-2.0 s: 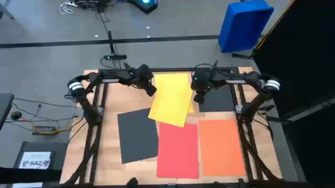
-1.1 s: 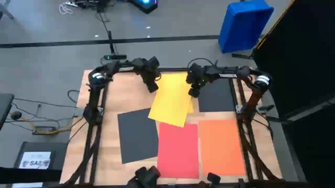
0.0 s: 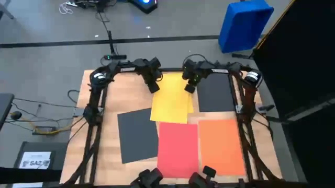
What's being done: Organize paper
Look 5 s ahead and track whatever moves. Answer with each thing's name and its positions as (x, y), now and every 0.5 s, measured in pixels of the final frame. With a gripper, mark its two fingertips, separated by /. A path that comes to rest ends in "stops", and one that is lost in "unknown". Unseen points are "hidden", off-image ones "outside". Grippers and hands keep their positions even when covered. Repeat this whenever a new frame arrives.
yellow paper sheet: (171, 99) (171, 99) (171, 99) (171, 99) (171, 99) (171, 99) (171, 98) (172, 97) (173, 96) (175, 95) (176, 94)
robot's left gripper: (155, 88)/(155, 88) (153, 86)/(153, 86) (155, 85)/(155, 85) (164, 110)/(164, 110) (165, 113)/(165, 113) (165, 118)/(165, 118) (166, 123)/(166, 123) (166, 122)/(166, 122) (165, 117)/(165, 117) (157, 109)/(157, 109) (157, 110)/(157, 110)
robot's right gripper: (190, 84)/(190, 84) (193, 78)/(193, 78) (184, 102)/(184, 102) (184, 123)/(184, 123) (183, 124)/(183, 124) (182, 128)/(182, 128) (180, 130)/(180, 130) (184, 121)/(184, 121) (188, 112)/(188, 112) (189, 110)/(189, 110) (194, 101)/(194, 101)

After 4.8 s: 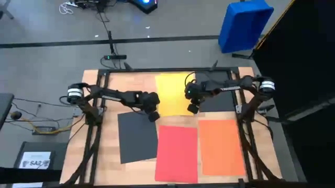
robot's right gripper: (193, 103)/(193, 103) (195, 100)/(195, 100) (195, 96)/(195, 96) (193, 94)/(193, 94) (195, 92)/(195, 92) (195, 102)/(195, 102) (195, 103)/(195, 103) (195, 103)/(195, 103) (195, 103)/(195, 103) (191, 100)/(191, 100) (191, 111)/(191, 111)

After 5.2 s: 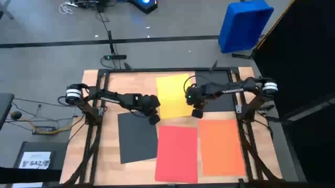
robot's left gripper: (158, 112)/(158, 112) (159, 111)/(159, 111) (158, 113)/(158, 113) (160, 113)/(160, 113) (160, 113)/(160, 113) (160, 113)/(160, 113) (160, 113)/(160, 113) (157, 112)/(157, 112) (157, 101)/(157, 101) stops
robot's right gripper: (195, 106)/(195, 106) (196, 105)/(196, 105) (197, 105)/(197, 105) (196, 107)/(196, 107) (197, 107)/(197, 107) (196, 108)/(196, 108) (196, 107)/(196, 107) (197, 106)/(197, 106) (183, 109)/(183, 109) (171, 120)/(171, 120) (166, 120)/(166, 120)

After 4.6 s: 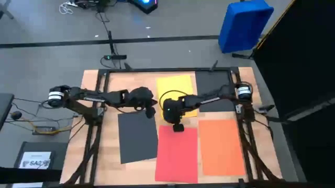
red paper sheet: (177, 154) (177, 154) (177, 154) (177, 154) (177, 154) (177, 155) (180, 151) (181, 148) (181, 146) stops
robot's left gripper: (157, 102)/(157, 102) (158, 102)/(158, 102) (157, 102)/(157, 102) (158, 102)/(158, 102) (158, 122)/(158, 122) (156, 131)/(156, 131) (156, 132)/(156, 132) (156, 131)/(156, 131) (155, 131)/(155, 131) (143, 135)/(143, 135) (138, 145)/(138, 145)
robot's right gripper: (169, 122)/(169, 122) (166, 117)/(166, 117) (167, 114)/(167, 114) (166, 115)/(166, 115) (173, 147)/(173, 147) (178, 158)/(178, 158) (182, 153)/(182, 153) (182, 148)/(182, 148) (180, 146)/(180, 146) (161, 131)/(161, 130) (158, 112)/(159, 109)

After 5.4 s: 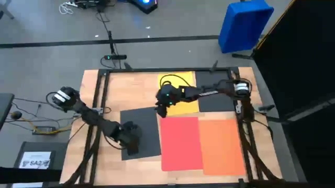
black paper sheet: (140, 133) (140, 127) (141, 124) (140, 124) (140, 123) (141, 123) (137, 124) (134, 124) (135, 120) (146, 108) (156, 102)
robot's left gripper: (138, 140)/(138, 140) (138, 133)/(138, 133) (139, 131)/(139, 131) (139, 131)/(139, 131) (139, 131)/(139, 131) (139, 130)/(139, 130) (136, 117)/(137, 119) (128, 107)/(129, 110) (126, 107)/(127, 110) (126, 104)/(126, 106) (132, 111)/(132, 112)
robot's right gripper: (154, 109)/(156, 105) (153, 103)/(154, 100) (153, 110)/(154, 107) (152, 118)/(153, 115) (149, 119)/(150, 116) (149, 116)/(149, 115) (145, 117)/(145, 117) (141, 117)/(141, 117) (137, 113)/(137, 113) (150, 98)/(150, 98) (156, 95)/(156, 95)

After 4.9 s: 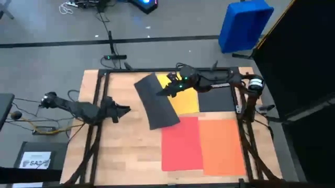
black paper sheet: (157, 101) (156, 103) (155, 101) (154, 95) (154, 91) (157, 89) (157, 90) (155, 90) (155, 90) (163, 88) (170, 87)
robot's left gripper: (130, 108)/(131, 110) (132, 104)/(133, 104) (132, 99)/(133, 99) (133, 96)/(135, 96) (135, 92)/(136, 94) (135, 93)/(136, 96) (138, 93)/(139, 97) (140, 94)/(140, 99) (142, 96)/(142, 98) (145, 88)/(145, 88) (168, 79)/(168, 79)
robot's right gripper: (156, 94)/(156, 94) (156, 95)/(156, 95) (156, 94)/(156, 94) (156, 91)/(156, 91) (156, 87)/(156, 87) (159, 84)/(159, 84) (159, 85)/(159, 85) (160, 85)/(160, 85) (160, 85)/(160, 85) (168, 86)/(168, 86) (184, 82)/(184, 82)

